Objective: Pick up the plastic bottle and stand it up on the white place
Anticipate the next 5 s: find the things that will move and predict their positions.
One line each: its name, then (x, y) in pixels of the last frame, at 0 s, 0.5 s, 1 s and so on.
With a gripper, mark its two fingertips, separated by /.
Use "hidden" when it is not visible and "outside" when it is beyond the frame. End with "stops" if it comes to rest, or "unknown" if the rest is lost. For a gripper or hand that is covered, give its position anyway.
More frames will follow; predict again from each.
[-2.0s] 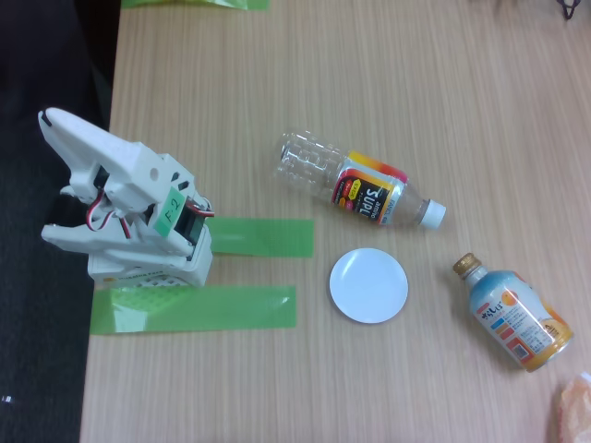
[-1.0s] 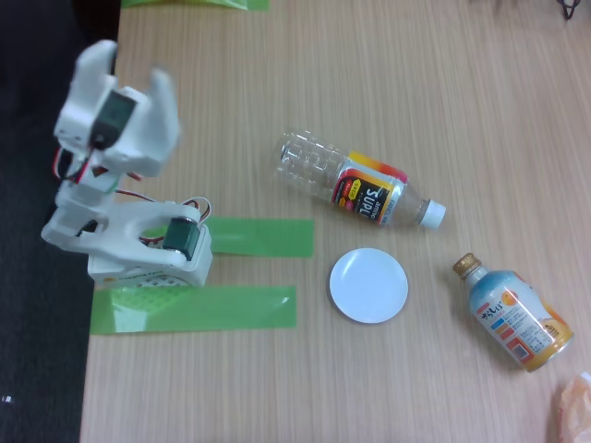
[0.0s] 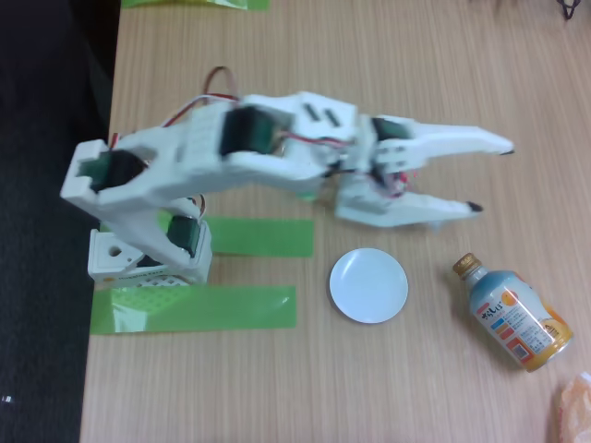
gripper: (483, 204)/(501, 163) (455, 190)/(466, 157) (427, 201)/(436, 173) (432, 217)/(441, 191) (430, 235)/(440, 211) stops

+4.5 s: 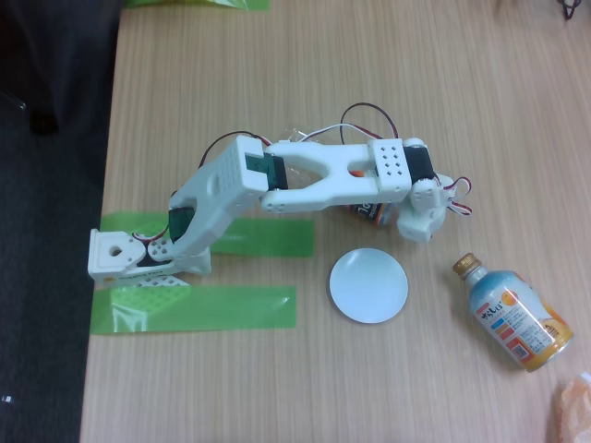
clear plastic bottle with white cap: (359, 183) (359, 183) (354, 189) (346, 199) (353, 193) (370, 166) (385, 138) (363, 149) (307, 181) (287, 171) (291, 169)
gripper: (428, 235)/(437, 211) (428, 235)/(437, 211) (421, 237)/(431, 213) (421, 237)/(431, 213) (437, 230)/(441, 218) (466, 197)/(470, 183) (485, 137)/(487, 121) (444, 126)/(445, 114) (446, 135)/(447, 123) (456, 219)/(463, 210) (376, 222)/(383, 214)

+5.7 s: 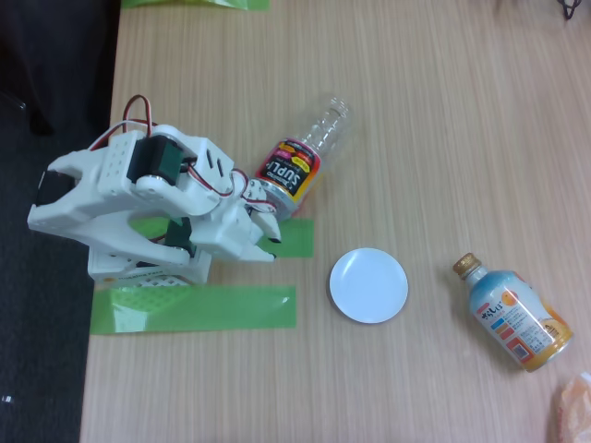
clear plastic bottle with white cap: (295, 166) (292, 164) (297, 168) (294, 166) (295, 167) (296, 167) (307, 163) (338, 159) (370, 155) (378, 156) (379, 159)
gripper: (276, 255)/(279, 245) (289, 214)/(284, 206) (293, 205)/(287, 198) (297, 208)/(277, 185) (291, 199)/(269, 177) (281, 195)/(257, 175) (292, 201)/(270, 180) (328, 192)/(306, 172) (355, 198)/(336, 177) (349, 202)/(329, 181) (340, 210)/(321, 188)

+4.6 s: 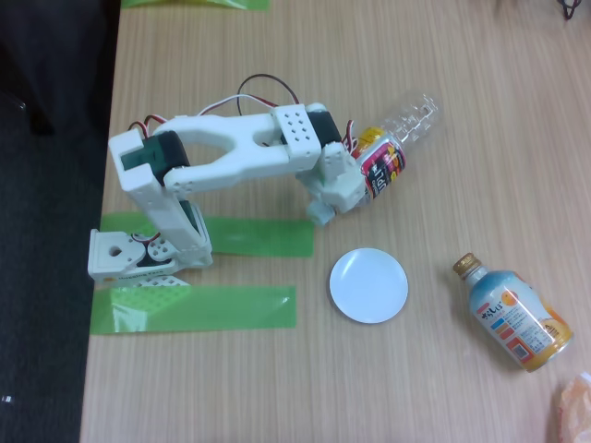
clear plastic bottle with white cap: (379, 157) (380, 160) (380, 160) (384, 164) (389, 168) (425, 140) (484, 105) (509, 111) (475, 150) (407, 167) (382, 171)
gripper: (343, 207)/(324, 185) (340, 210)/(321, 188) (342, 219)/(324, 197) (336, 229)/(319, 206) (336, 229)/(326, 216) (365, 212)/(355, 199) (411, 179)/(403, 163) (406, 122)/(405, 102) (408, 65)/(416, 46) (362, 28)/(370, 25) (364, 76)/(372, 85)

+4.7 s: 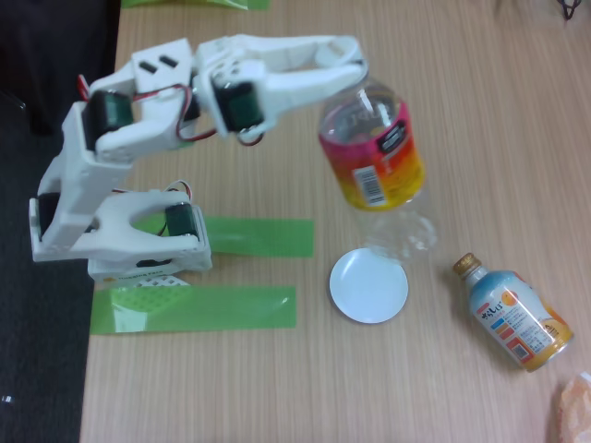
clear plastic bottle with white cap: (379, 163) (384, 176) (389, 189) (395, 203) (401, 215) (396, 218) (391, 221) (388, 233) (388, 238) stops
gripper: (348, 44)/(354, 48) (380, 90)/(389, 99) (404, 106)/(415, 114) (423, 118)/(432, 129) (419, 118)/(427, 130) (396, 133)/(404, 145) (399, 135)/(407, 147) (414, 148)/(422, 160) (421, 160)/(430, 171) stops

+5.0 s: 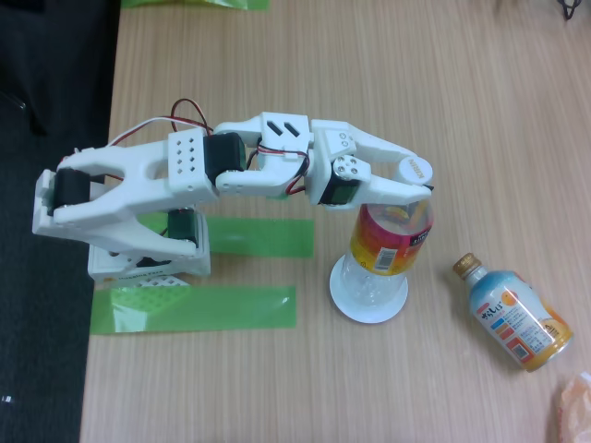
clear plastic bottle with white cap: (388, 238) (391, 248) (392, 254) (389, 260) stops
gripper: (421, 159)/(430, 171) (420, 163)/(439, 185) (418, 167)/(438, 191) (404, 161)/(422, 182) (395, 168)/(407, 187) (346, 170)/(332, 148) (281, 122)/(251, 99) (179, 94)/(161, 85) (69, 108)/(69, 108) (46, 118)/(46, 118) (43, 119)/(43, 119)

